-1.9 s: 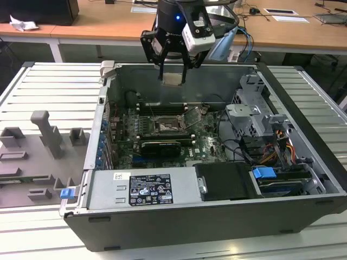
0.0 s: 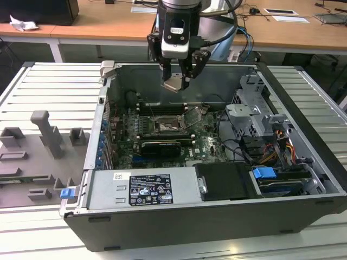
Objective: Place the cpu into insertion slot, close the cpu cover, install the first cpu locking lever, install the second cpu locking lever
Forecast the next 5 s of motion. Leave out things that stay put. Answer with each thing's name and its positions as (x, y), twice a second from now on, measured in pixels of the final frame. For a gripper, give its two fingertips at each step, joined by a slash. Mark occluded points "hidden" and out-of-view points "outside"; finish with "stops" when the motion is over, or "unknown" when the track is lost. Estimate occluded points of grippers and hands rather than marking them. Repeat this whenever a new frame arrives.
silver square CPU: (174, 83) (174, 84) (175, 86) (175, 87) (175, 88) (175, 88) (175, 89) (175, 90) stops
gripper: (183, 90)/(168, 83) (183, 92)/(169, 83) (183, 93)/(170, 84) (183, 94)/(169, 86) (183, 95)/(169, 86) (183, 95)/(170, 87) (183, 96)/(171, 87) (183, 97)/(171, 88) (182, 99)/(172, 88) stops

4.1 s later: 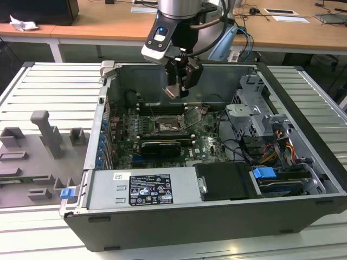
silver square CPU: (175, 90) (175, 91) (175, 92) (175, 95) (175, 97) (175, 99) (175, 102) (174, 104) (173, 106) (173, 107) (172, 110)
gripper: (182, 99)/(172, 88) (182, 100)/(173, 89) (181, 101)/(174, 90) (181, 103)/(175, 92) (180, 106)/(176, 94) (180, 109)/(175, 97) (179, 111)/(175, 99) (177, 113)/(175, 101) (177, 115)/(174, 103) (177, 116)/(174, 104) (176, 118)/(174, 106)

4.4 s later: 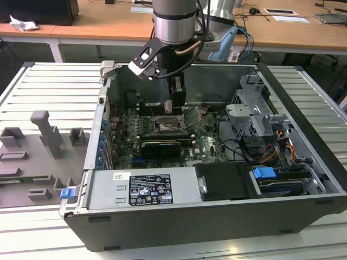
silver square CPU: (173, 107) (173, 109) (172, 112) (171, 114) (170, 117) (170, 120) (170, 121) (169, 122) stops
gripper: (177, 116)/(174, 104) (176, 118)/(174, 106) (176, 121)/(174, 109) (173, 124)/(171, 112) (171, 126)/(169, 115) (170, 129)/(169, 118) (170, 129)/(169, 117) (170, 130)/(169, 119) stops

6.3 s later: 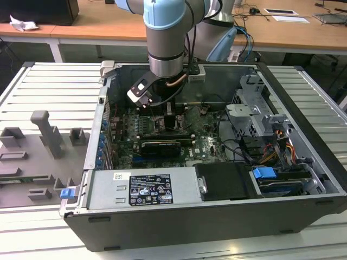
gripper: (170, 133)/(168, 120) (170, 132)/(168, 119) (170, 128)/(169, 122) (169, 124)/(169, 124) (169, 123)/(169, 123) (170, 123)/(170, 123) (173, 123)/(173, 123) (174, 120)/(174, 120) (174, 117)/(174, 117) (174, 115)/(174, 115) (178, 115)/(178, 115)

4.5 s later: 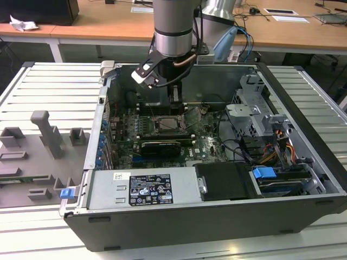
gripper: (174, 115)/(174, 115) (178, 115)/(178, 115) (182, 114)/(182, 114) (185, 112)/(185, 112) (190, 112)/(190, 112) (194, 111)/(193, 111) (197, 111)/(197, 111) (200, 111)/(200, 111) (203, 111)/(203, 110) (204, 111)/(204, 111) (207, 111)/(207, 111)

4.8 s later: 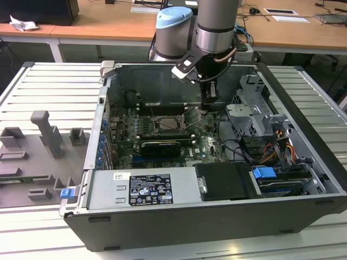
metal CPU socket cover: (191, 118) (191, 118) (188, 117) (183, 115) (178, 118) (173, 122) (169, 125) stops
gripper: (205, 111)/(205, 111) (207, 113)/(207, 112) (205, 114)/(205, 114) (196, 115)/(196, 114) (189, 115)/(189, 115) (181, 116)/(181, 116) (177, 119)/(177, 119) (175, 120)/(175, 119) (173, 120)/(173, 119) stops

